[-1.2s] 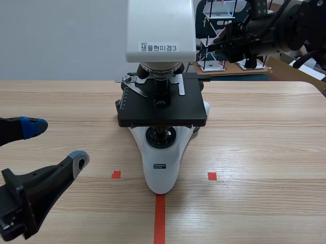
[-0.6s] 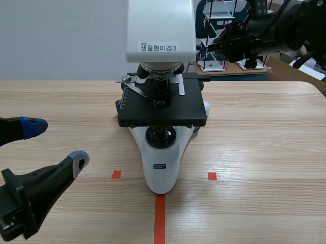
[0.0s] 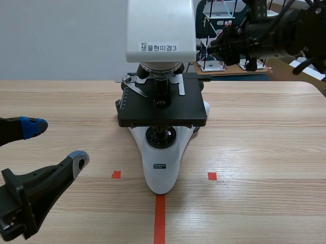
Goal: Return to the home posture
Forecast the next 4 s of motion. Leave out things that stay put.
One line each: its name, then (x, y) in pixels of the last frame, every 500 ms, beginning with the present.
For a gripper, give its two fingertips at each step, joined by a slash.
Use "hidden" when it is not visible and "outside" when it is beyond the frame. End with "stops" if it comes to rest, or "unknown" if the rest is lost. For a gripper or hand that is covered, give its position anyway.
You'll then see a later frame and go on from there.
right gripper: (214, 44)/(208, 50) (238, 65)/(205, 77) (251, 98)/(207, 134) (246, 118)/(201, 166) (246, 116)/(201, 163) stops

